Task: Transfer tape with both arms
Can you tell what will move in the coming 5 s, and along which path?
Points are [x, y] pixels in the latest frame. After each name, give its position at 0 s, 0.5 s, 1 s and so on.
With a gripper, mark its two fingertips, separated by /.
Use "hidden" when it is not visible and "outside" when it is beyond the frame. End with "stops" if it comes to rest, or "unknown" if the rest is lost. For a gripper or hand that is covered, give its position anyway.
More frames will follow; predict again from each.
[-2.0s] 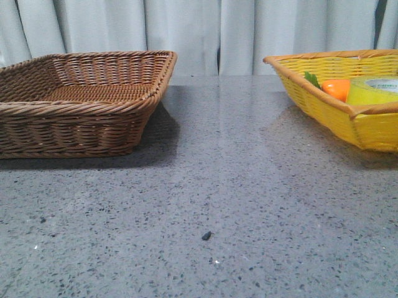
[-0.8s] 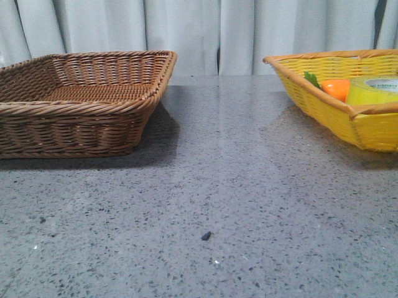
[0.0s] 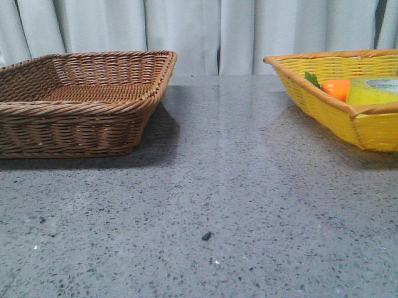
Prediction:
yellow tape roll: [389, 104] [389, 104] [389, 104] [389, 104] [391, 105] [394, 105] [389, 75] [327, 36] [249, 63] [244, 109] [243, 127]
robot's right gripper: outside outside outside outside [388, 78]/outside [370, 127]/[396, 126] [378, 120]/[387, 119] [287, 7]/[295, 8] [216, 98]/[223, 98] [217, 135]/[228, 133] [214, 121]/[236, 117]

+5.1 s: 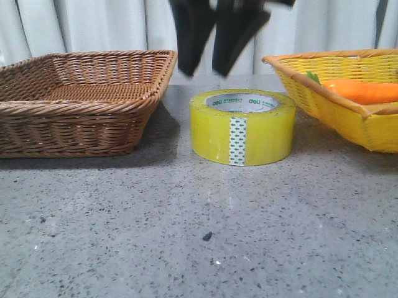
yellow tape roll: [243, 127] [243, 127] [243, 127] [242, 127] [241, 127] [236, 121] [225, 104] [167, 21] [87, 38] [76, 95] [81, 99]
robot's left gripper: outside outside outside [251, 78]/[286, 86] [282, 124]/[314, 138] [285, 143]/[302, 151] [273, 134]/[285, 141] [226, 25]/[238, 27] [132, 76]/[142, 80] [133, 113]/[144, 117] [118, 33]/[138, 36]
robot's right gripper: [212, 92]/[234, 90] outside outside stops

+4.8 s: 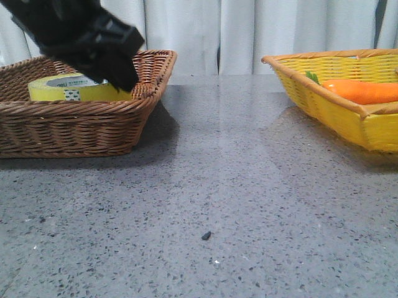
robot's left gripper: [129, 92]/[150, 98] outside outside outside outside outside stops

